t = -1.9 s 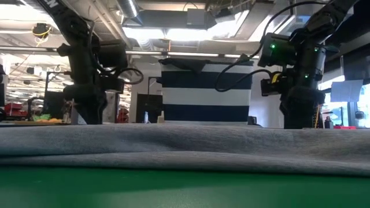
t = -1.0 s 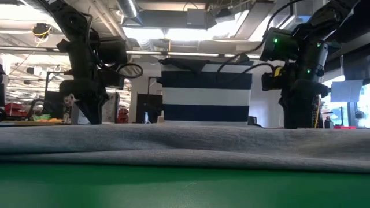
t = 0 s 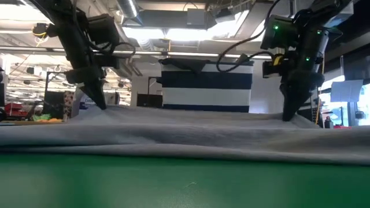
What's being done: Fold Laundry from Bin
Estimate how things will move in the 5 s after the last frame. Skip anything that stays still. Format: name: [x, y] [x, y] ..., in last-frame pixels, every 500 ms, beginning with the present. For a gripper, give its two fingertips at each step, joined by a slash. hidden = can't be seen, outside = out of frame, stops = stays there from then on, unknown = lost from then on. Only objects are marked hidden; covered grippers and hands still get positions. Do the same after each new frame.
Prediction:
robot's left gripper: [105, 108]/[105, 108] [122, 107]/[122, 107] [125, 94]/[126, 94] [109, 97]/[104, 91] [94, 120]/[90, 117] [73, 141]/[70, 140] [83, 88]/[77, 76] [27, 137]/[13, 133] [2, 120]/outside outside outside
robot's right gripper: [284, 120]/[284, 120] [277, 116]/[277, 116] [269, 99]/[271, 98] [259, 67]/[253, 80] [273, 137]/[271, 138] [339, 167]/[336, 167] [342, 107]/[340, 109] [366, 146]/[364, 146] outside outside outside

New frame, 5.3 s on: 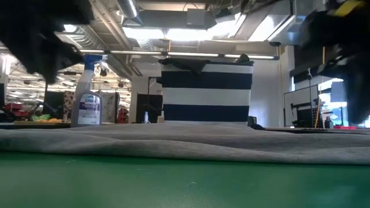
robot's left gripper: [54, 85]/[39, 75] [92, 107]/[90, 107] [84, 132]/[84, 133] [104, 113]/[105, 110] [125, 91]/[124, 85] [112, 117]/[103, 114] [104, 130]/[91, 134] [100, 134]/[88, 134] [99, 142]/[92, 142] [95, 142]/[92, 142] [95, 142]/[92, 143]
robot's right gripper: [353, 124]/[352, 124] [294, 114]/[292, 110] [290, 142]/[289, 138] [285, 121]/[284, 119] [273, 85]/[271, 90] [276, 102]/[270, 107] [277, 116]/[271, 118] [279, 115]/[272, 119] [282, 123]/[273, 125] [282, 131]/[270, 128] [286, 154]/[274, 150]

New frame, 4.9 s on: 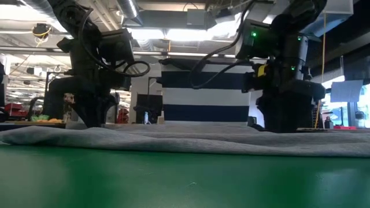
grey shirt: [191, 139] [191, 138] [192, 136] [193, 127] [199, 103] [201, 97] [193, 65] [187, 117] [186, 134] stops
robot's left gripper: [95, 142]/[92, 142] [92, 143]/[91, 143] [93, 142]/[92, 143] [89, 105]/[88, 105] [107, 64]/[107, 64] [113, 67]/[113, 67] [67, 15]/[66, 14] [76, 118]/[75, 118] [98, 78]/[92, 74] [60, 92]/[51, 86] [47, 87]/[40, 80]
robot's right gripper: [284, 151]/[272, 146] [287, 153]/[285, 153] [286, 154]/[285, 153] [280, 118]/[280, 118] [281, 78]/[280, 78] [280, 76]/[280, 76] [320, 19]/[319, 19] [322, 132]/[321, 133] [299, 83]/[296, 91] [250, 58]/[250, 74] [257, 52]/[255, 72]

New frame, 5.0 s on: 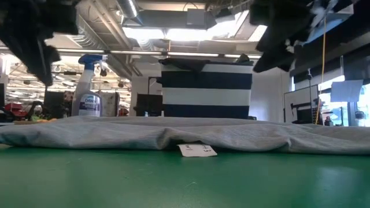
grey shirt: [186, 134] [186, 134] [186, 134] [186, 133] [184, 132] [179, 130] [175, 132] stops
robot's left gripper: [47, 87]/[40, 80] [14, 129]/[21, 121] [27, 132]/[31, 125] [34, 125]/[34, 124] [48, 103]/[48, 103] [42, 98]/[42, 98] [24, 111]/[22, 109] [96, 39]/[92, 29] [153, 71]/[151, 64] [198, 106]/[199, 100] [215, 145]/[216, 144]
robot's right gripper: [257, 52]/[255, 72] [315, 73]/[309, 93] [324, 87]/[315, 105] [353, 92]/[337, 111] outside [329, 118]/[313, 122] [308, 120]/[300, 122] [315, 86]/[308, 96] [351, 105]/[354, 118] [338, 122]/[359, 147] [320, 132]/[345, 158]

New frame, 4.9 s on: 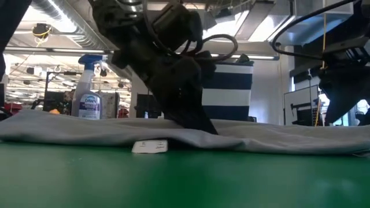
grey shirt: [176, 133] [178, 133] [175, 133] [177, 133] [192, 126] [184, 122] [175, 118] [175, 115] [162, 116] [153, 120] [145, 125]
robot's left gripper: [214, 143]/[215, 143] [217, 143]/[218, 143] [217, 143]/[218, 143] [213, 108]/[215, 105] [202, 131]/[203, 131] [205, 95]/[206, 93] [113, 135]/[108, 134] [145, 134]/[142, 133] [86, 110]/[82, 107] [89, 140]/[85, 138] [85, 132]/[81, 131]
robot's right gripper: [324, 130]/[349, 155] [297, 134]/[319, 159] [294, 137]/[302, 146] [312, 146]/[313, 147] [314, 92]/[314, 93] [236, 49]/[236, 50] [228, 51]/[228, 51] [170, 38]/[171, 39] [163, 31]/[164, 33] [135, 38]/[136, 39] [123, 48]/[126, 56]

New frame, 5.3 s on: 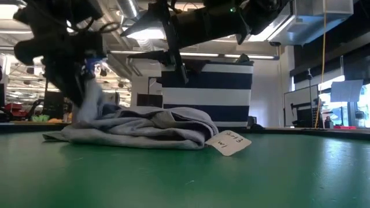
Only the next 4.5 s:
grey shirt: [140, 127] [136, 128] [137, 129] [137, 130] [135, 131] [129, 131] [126, 132] [126, 131] [117, 129] [80, 126]
robot's left gripper: [87, 107]/[83, 106] [122, 60]/[120, 54] [92, 120]/[87, 117] [102, 74]/[97, 68] [84, 133]/[78, 131] [108, 81]/[102, 74] [97, 139]/[91, 139] [138, 67]/[134, 61] [125, 138]/[126, 138] [76, 125]/[82, 126]
robot's right gripper: [121, 39]/[128, 59] [125, 49]/[136, 71] [162, 122]/[175, 127] [159, 108]/[172, 116] [145, 111]/[158, 119] [152, 69]/[162, 82] [159, 133]/[169, 133] [185, 89]/[191, 93] [213, 101]/[213, 99] [216, 103]/[217, 102]

